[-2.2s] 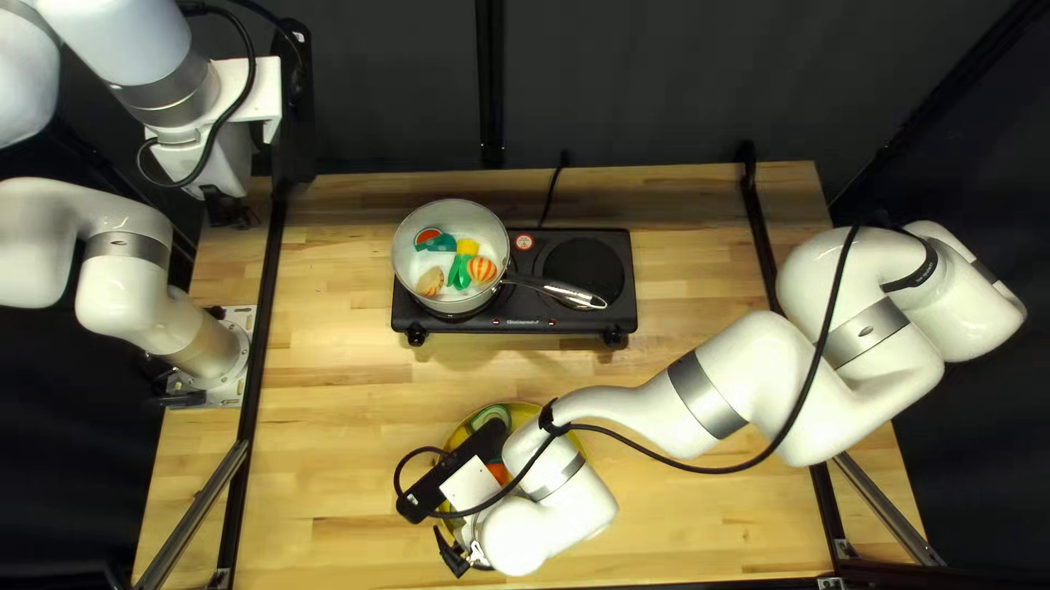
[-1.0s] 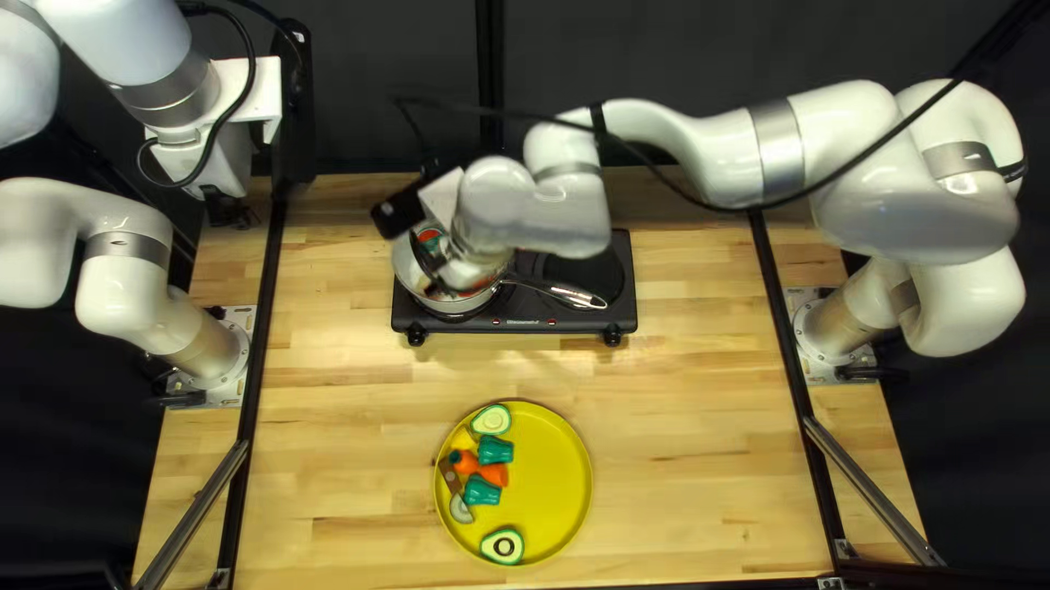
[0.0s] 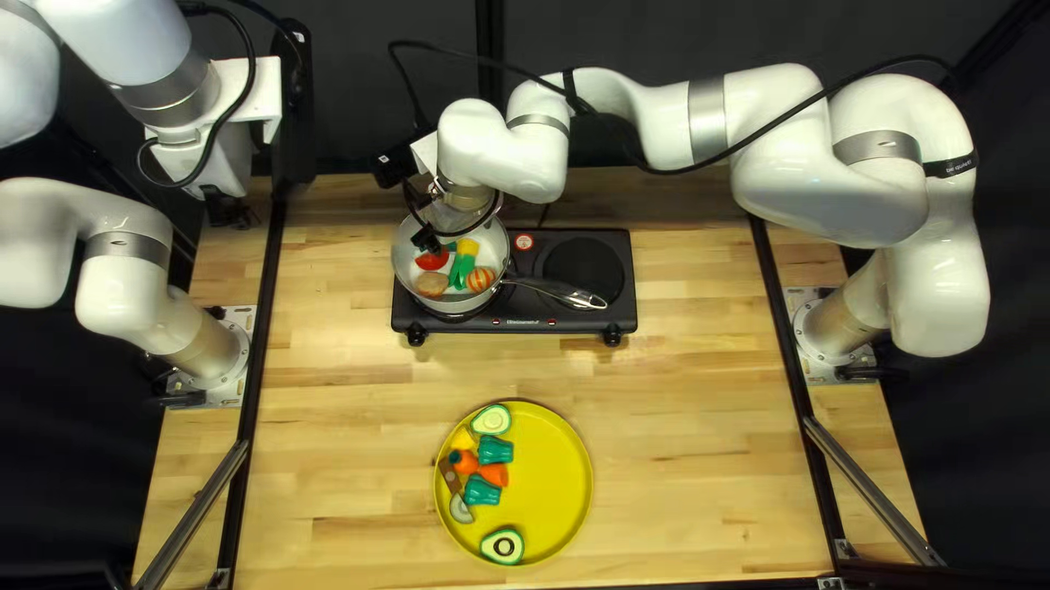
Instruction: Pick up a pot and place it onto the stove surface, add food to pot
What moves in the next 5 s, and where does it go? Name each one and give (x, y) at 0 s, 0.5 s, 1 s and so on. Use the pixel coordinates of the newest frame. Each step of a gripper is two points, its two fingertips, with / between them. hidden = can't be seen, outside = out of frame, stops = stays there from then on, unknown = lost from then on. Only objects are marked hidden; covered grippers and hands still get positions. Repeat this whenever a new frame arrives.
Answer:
right gripper: (438, 251)/(484, 218) (441, 285)/(488, 246) (447, 390)/(501, 340) (443, 445)/(495, 395) (440, 499)/(490, 451) (439, 521)/(488, 474) (443, 520)/(492, 476) (463, 536)/(508, 488) (468, 559)/(507, 505) (458, 576)/(493, 520) (463, 555)/(501, 501)

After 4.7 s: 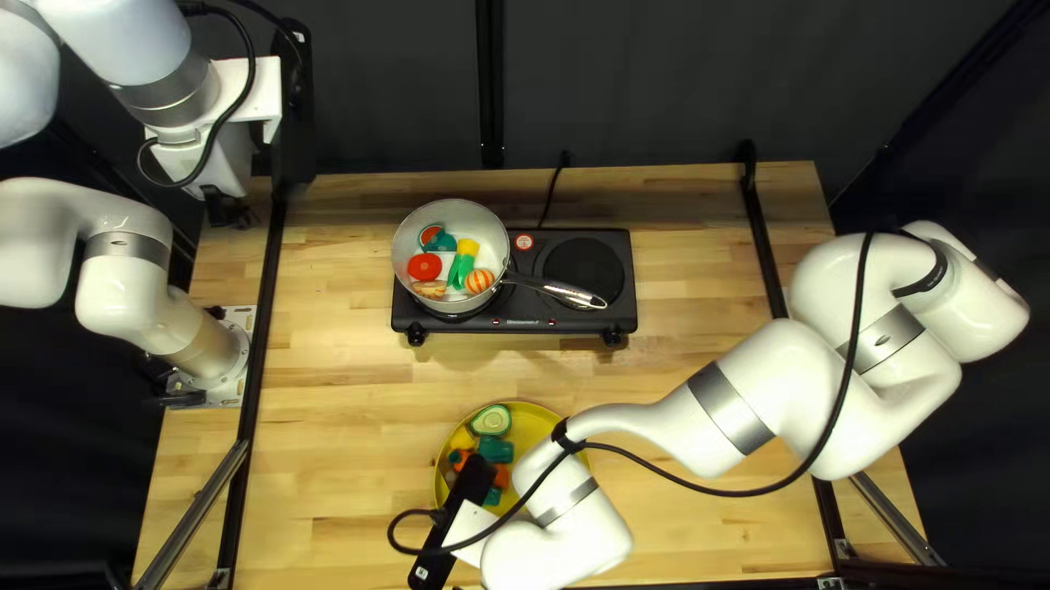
right gripper: (454, 582)/(489, 524) (467, 540)/(507, 487) (480, 498)/(526, 450) (493, 456)/(544, 413) (514, 431)/(571, 401) (547, 403)/(605, 378) (588, 363)/(647, 346) (608, 344)/(667, 339) (603, 358)/(662, 358) (591, 370)/(650, 362) (582, 374)/(641, 363)

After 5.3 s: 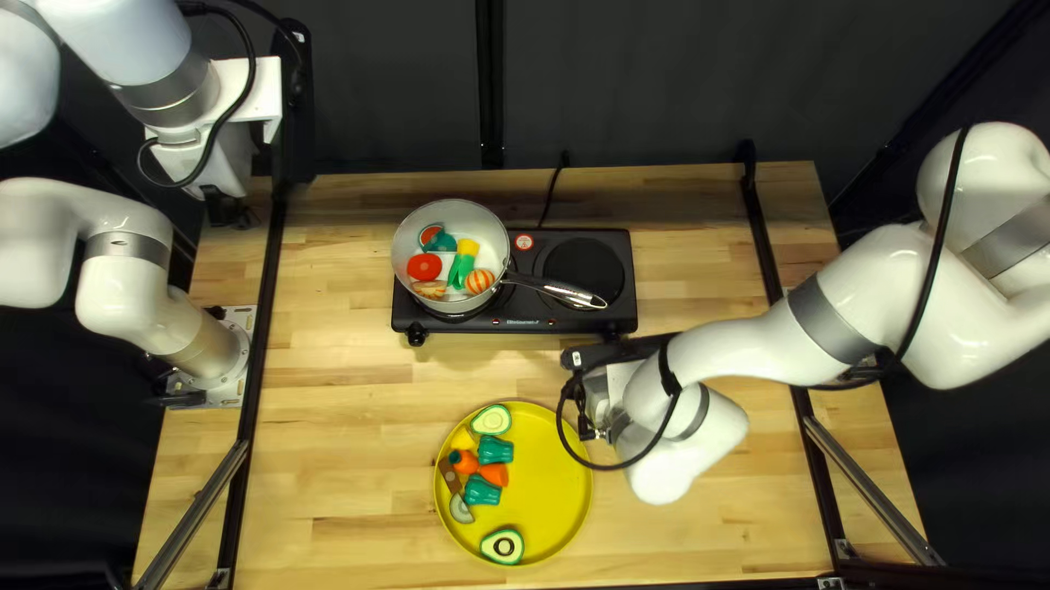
right gripper: (577, 377)/(637, 364) (577, 362)/(636, 351) (577, 348)/(635, 338) (577, 345)/(634, 334) (584, 346)/(626, 336) (574, 353)/(625, 336) (567, 366)/(624, 345) (569, 384)/(628, 364) (579, 405)/(638, 388) (585, 428)/(643, 409) (585, 462)/(637, 430)

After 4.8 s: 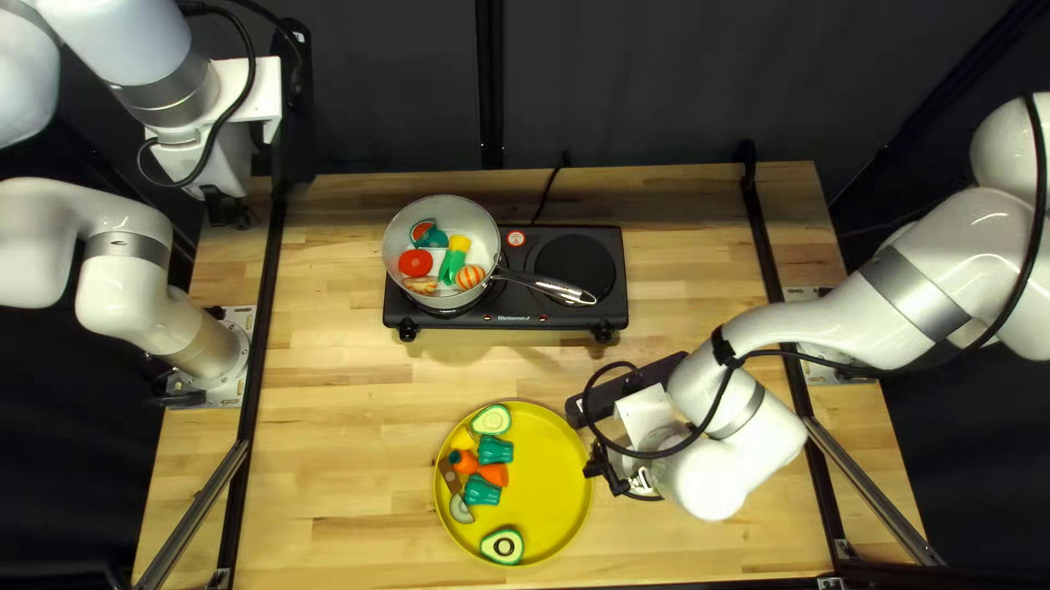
right gripper: (592, 447)/(646, 420) (568, 493)/(616, 452) (544, 538)/(586, 485) (523, 565)/(560, 505) (504, 564)/(542, 506) (482, 568)/(525, 514) (477, 570)/(519, 517) (475, 572)/(516, 519) (479, 569)/(519, 517) (481, 552)/(523, 502) (494, 551)/(532, 496)

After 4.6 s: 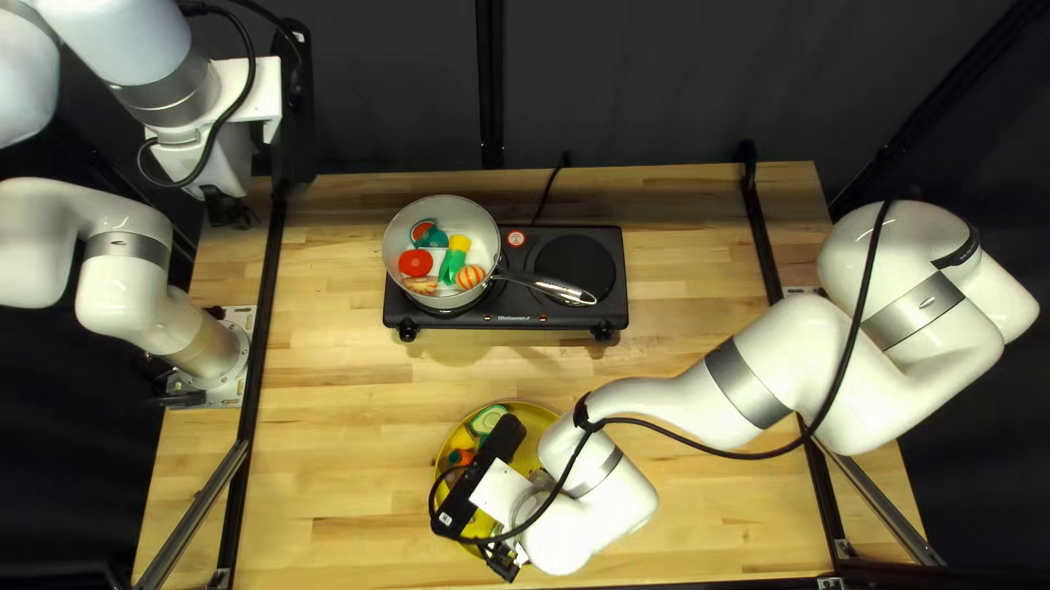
left gripper: (240, 225)/(240, 184) (240, 225)/(240, 184) (240, 225)/(240, 184) (240, 225)/(240, 184) (240, 225)/(240, 184) (240, 225)/(240, 184) (286, 330)/(284, 271) (351, 477)/(347, 394) (391, 516)/(390, 431) (421, 512)/(425, 437) (449, 513)/(459, 445)
right gripper: (481, 547)/(523, 498) (498, 552)/(534, 496) (514, 554)/(545, 491) (541, 514)/(571, 444) (650, 433)/(659, 352) (760, 323)/(758, 255) (787, 287)/(784, 227) stops

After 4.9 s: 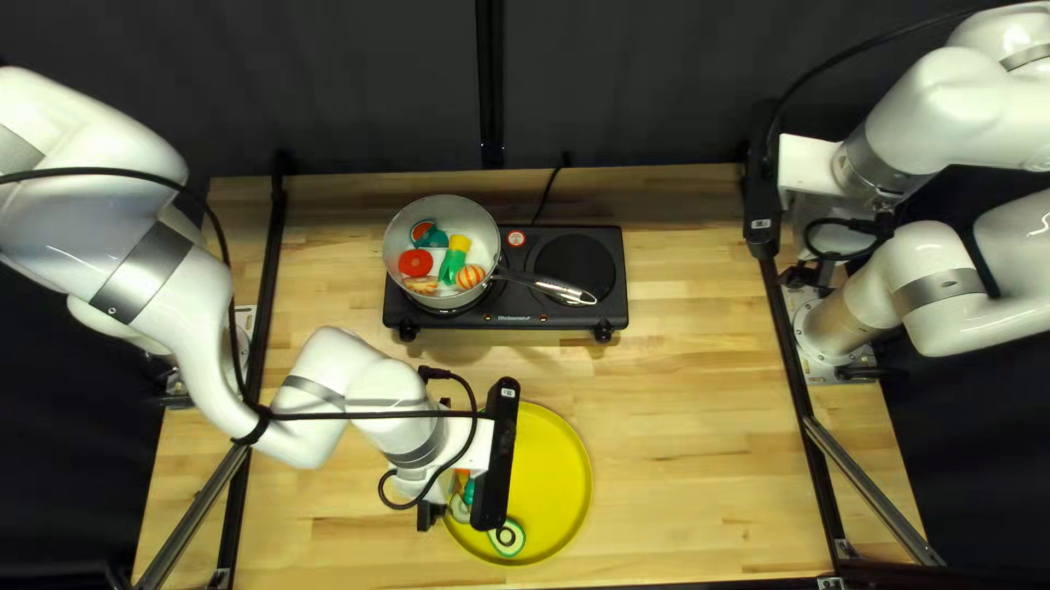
toy avocado half with dark pit: (504, 536) hidden hidden hidden hidden hidden hidden hidden hidden hidden (441, 234)
left gripper: (446, 510)/(454, 441) (464, 533)/(482, 468) (482, 556)/(511, 495) (488, 563)/(522, 506) (487, 559)/(523, 506) (487, 557)/(522, 505) (493, 550)/(516, 518) (499, 543)/(520, 510) (477, 451)/(498, 419) (454, 355)/(475, 324) (432, 260)/(451, 229)

